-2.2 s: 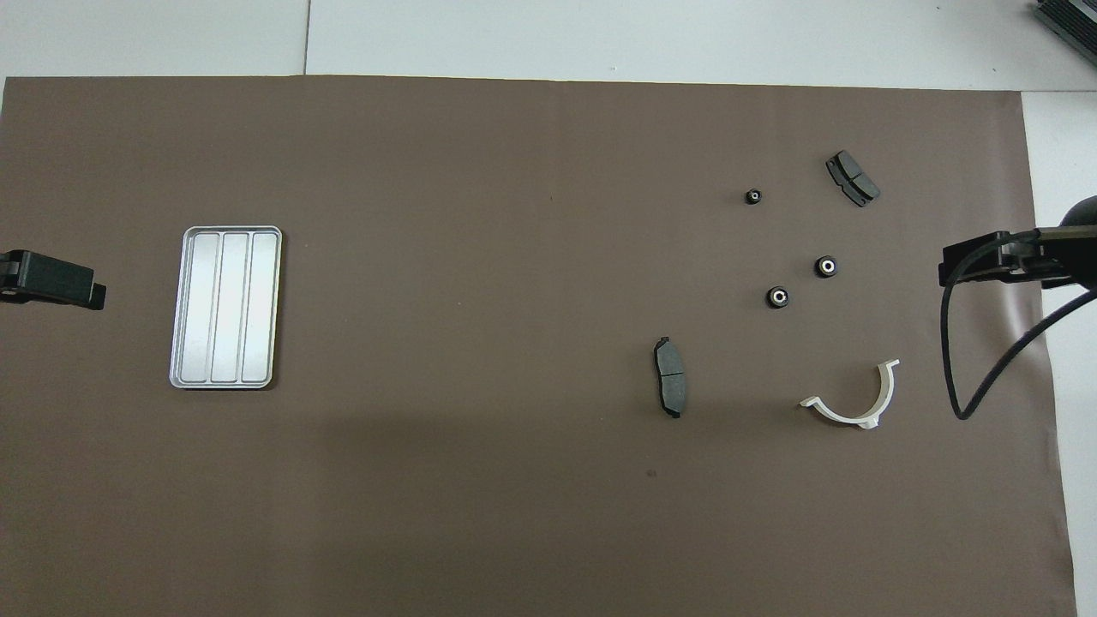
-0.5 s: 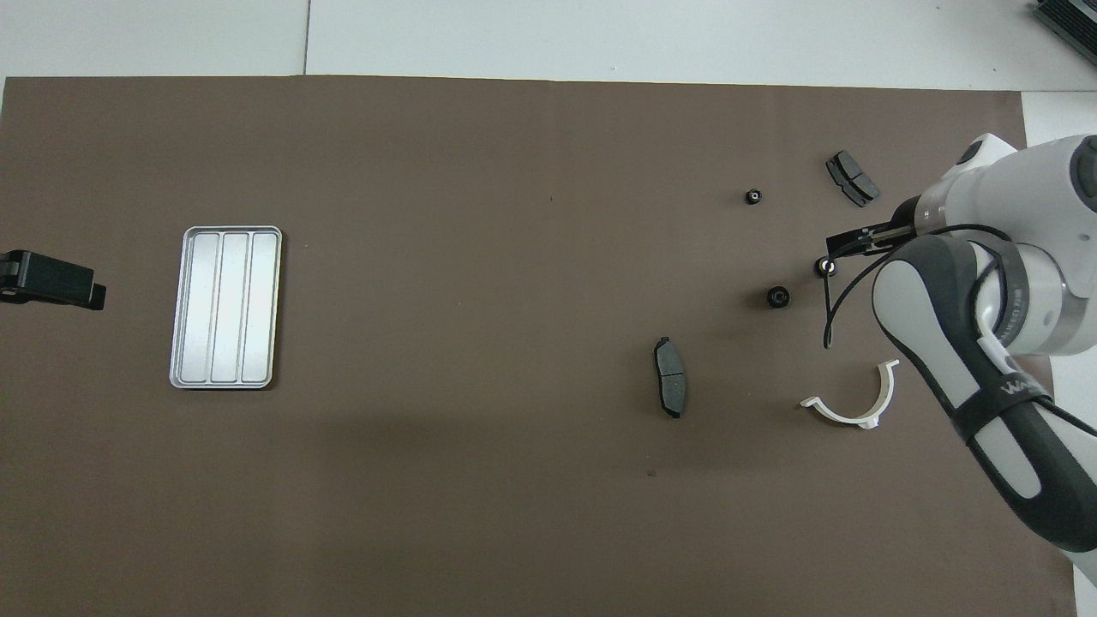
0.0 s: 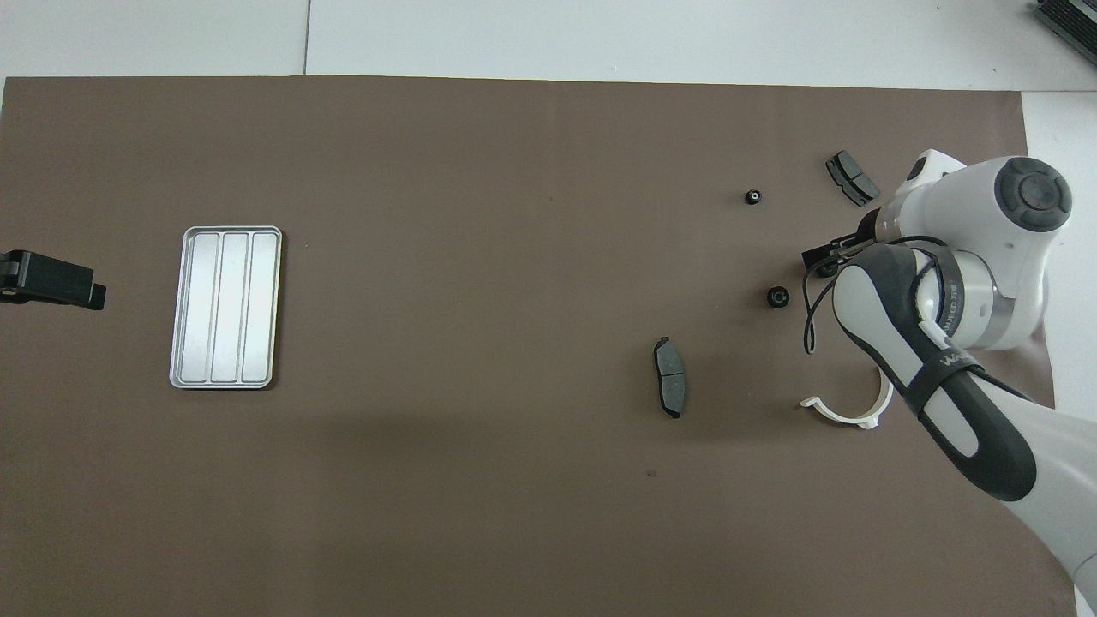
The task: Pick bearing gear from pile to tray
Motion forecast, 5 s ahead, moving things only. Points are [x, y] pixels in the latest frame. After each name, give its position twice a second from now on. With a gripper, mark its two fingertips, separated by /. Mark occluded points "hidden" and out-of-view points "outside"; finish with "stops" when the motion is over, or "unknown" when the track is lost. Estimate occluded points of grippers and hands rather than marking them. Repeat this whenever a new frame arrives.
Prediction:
black bearing gear: hidden hidden [826, 267] [825, 264] hidden hidden hidden hidden hidden [543, 290] [543, 290]
robot's left gripper: [91, 296]/outside [91, 296]/outside [91, 296]/outside [91, 296]/outside [91, 296]/outside [91, 296]/outside [91, 296]/outside [99, 277]/[0, 275] [224, 262]/[136, 249] [403, 249]/[328, 241] [507, 253]/[443, 251]
robot's right gripper: [862, 245]/[807, 263] [848, 259]/[808, 274] [843, 262]/[811, 274] [838, 261]/[818, 268] [743, 239]/[719, 240] [598, 263]/[575, 261] [544, 283]/[522, 281] [556, 288]/[533, 286] [607, 258]/[550, 250] [795, 216]/[729, 228] [805, 271]/[752, 295]

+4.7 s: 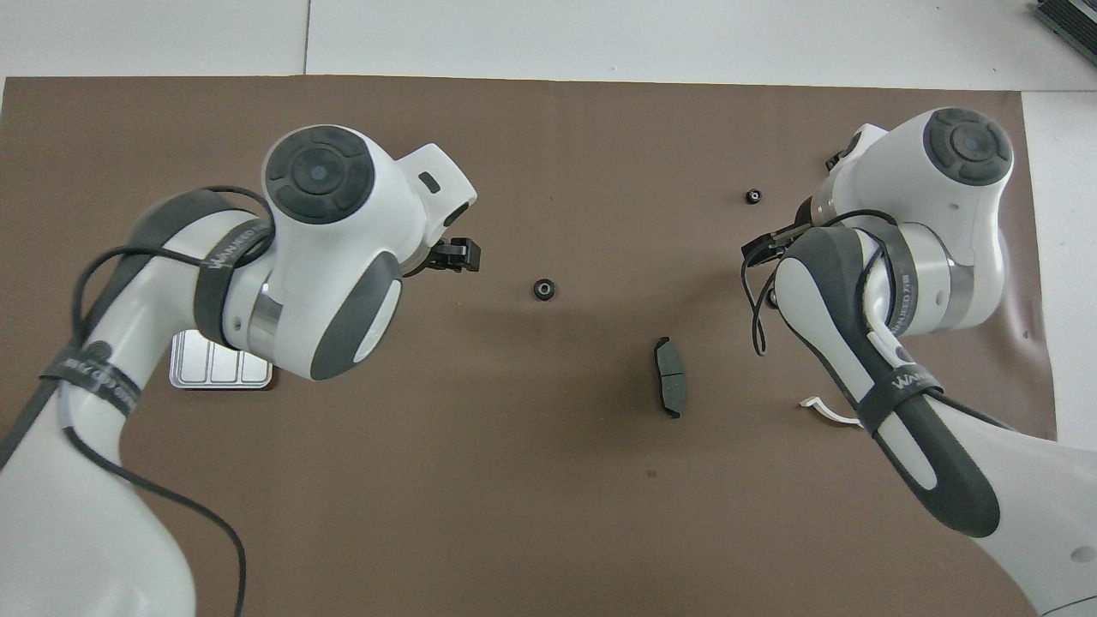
black bearing gear: [543, 290] [543, 290] hidden hidden hidden hidden hidden [270, 301] [219, 323] [197, 344] [203, 346]
black bearing gear: [776, 297] [776, 297] [776, 297] [776, 297] [776, 291] hidden hidden hidden hidden [550, 278] [550, 278]
robot's left gripper: [454, 260]/[384, 254] [532, 254]/[471, 252] [562, 281]/[504, 275] [569, 289]/[516, 284] [553, 285]/[532, 284] [497, 263]/[474, 264] [342, 264]/[317, 270] [263, 302]/[240, 311] [199, 327]/[178, 339] [203, 335]/[182, 347] [213, 326]/[174, 348]
robot's right gripper: [814, 240]/[755, 259] [807, 285]/[756, 309] [793, 295]/[766, 308] [792, 297]/[766, 309] [790, 296]/[771, 305] [762, 265]/[740, 268] [612, 268]/[588, 266] [560, 278]/[538, 275] [589, 276]/[536, 270] [743, 206]/[680, 206] [804, 188]/[745, 195]

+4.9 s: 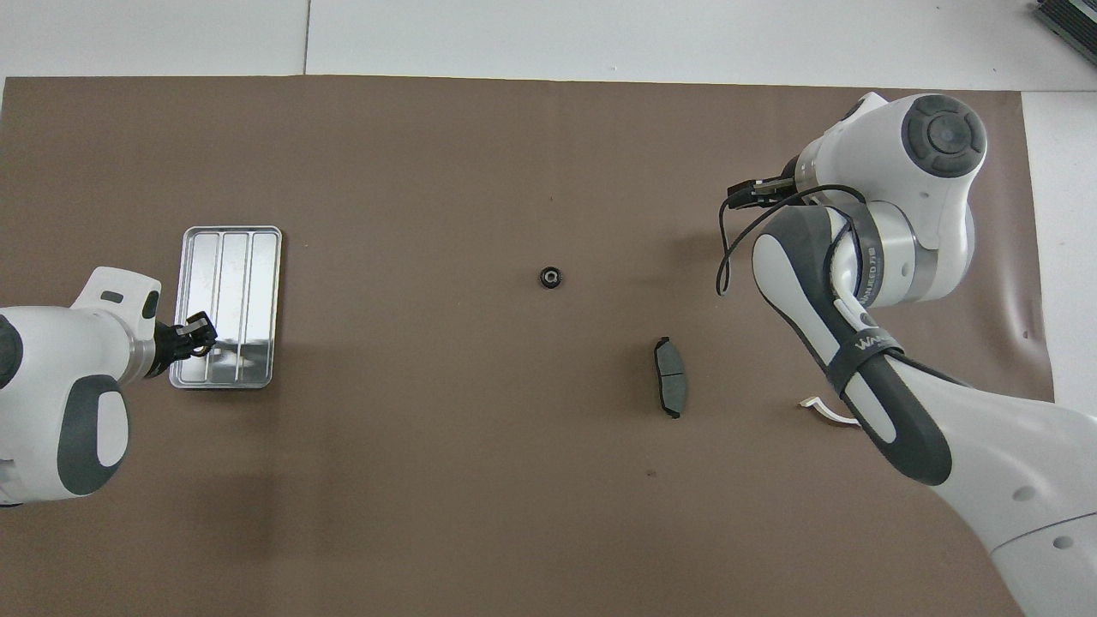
black bearing gear: [550, 278] [550, 278] [550, 278] [550, 278] [550, 278] hidden hidden hidden hidden hidden [295, 234]
robot's left gripper: [208, 333]/[181, 348] [239, 291]/[176, 317] [356, 270]/[288, 274] [478, 260]/[412, 258] [548, 255]/[492, 255] [571, 270]/[519, 272] [570, 266]/[524, 268] [564, 271]/[528, 273] [548, 271]/[526, 273] [443, 251]/[421, 255] [304, 230]/[280, 235]
robot's right gripper: [808, 191]/[747, 198] [781, 196]/[734, 202] [770, 197]/[740, 201] [770, 198]/[741, 202] [761, 199]/[745, 201] [762, 196]/[747, 198] [767, 194]/[751, 192] [739, 216]/[723, 215] [716, 227]/[700, 225] [650, 254]/[634, 253] [540, 295]/[525, 294]

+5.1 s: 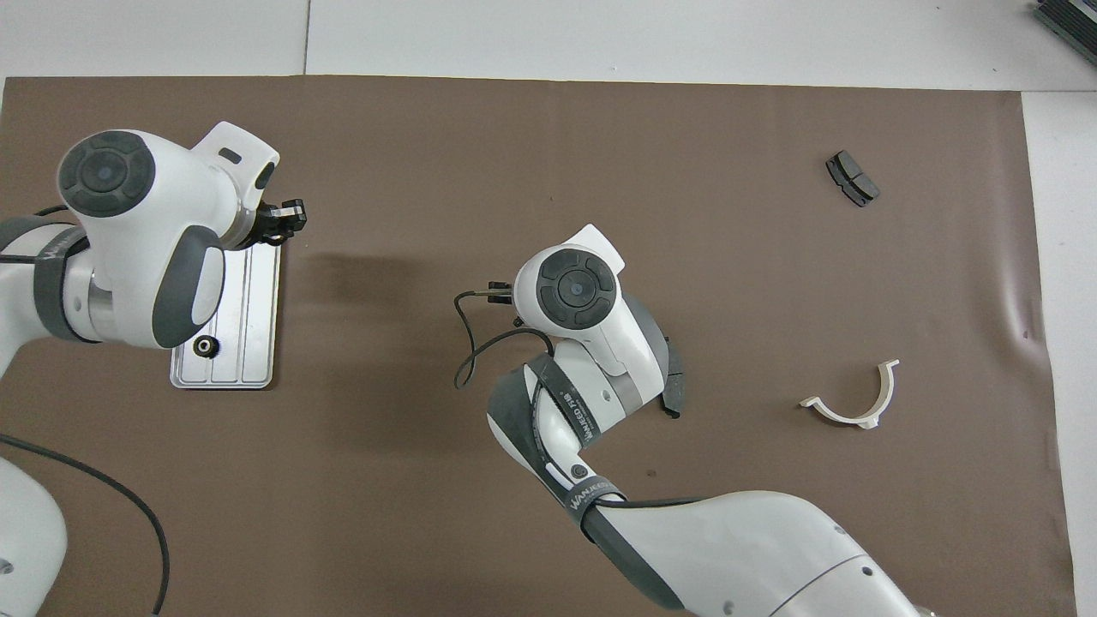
black bearing gear: [278, 231] [212, 253] [209, 267] [214, 269] [214, 269] hidden hidden [214, 269] stops
robot's left gripper: [285, 227]/[262, 232] [213, 245]/[190, 251] [214, 258]/[192, 264] [231, 251]/[180, 266] [260, 238]/[194, 247] [388, 252]/[323, 255] [521, 267]/[458, 273] [549, 260]/[492, 266] [555, 277]/[506, 280] [548, 282]/[510, 284] [532, 283]/[517, 284]
robot's right gripper: [542, 295]/[527, 294] [590, 269]/[535, 267] [774, 208]/[704, 197] [959, 236]/[875, 225] [1090, 281]/[996, 269] [1052, 288]/[960, 280] stops

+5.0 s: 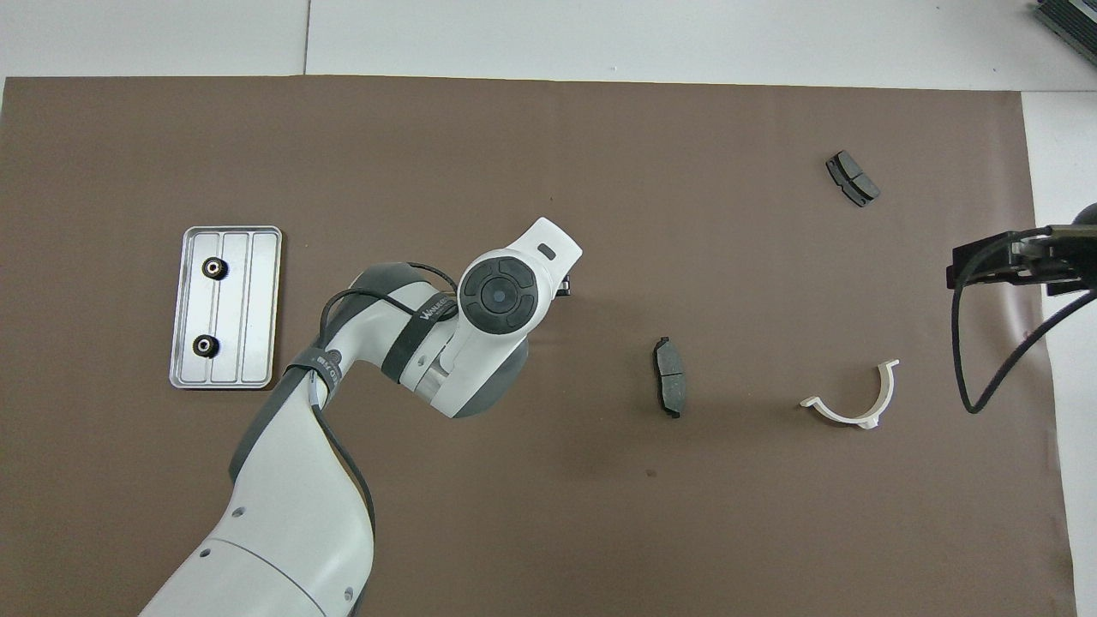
small black bearing gear: hidden hidden hidden [276, 292] [233, 309] [242, 313] stops
robot's left gripper: [532, 283]/[517, 284] [455, 272]/[440, 274] [322, 276]/[305, 277] [249, 278]/[233, 280] [237, 296]/[221, 298] [252, 299]/[220, 302] [241, 278]/[170, 276] [149, 248]/[55, 238] [62, 260]/outside [75, 262]/outside [92, 269]/outside

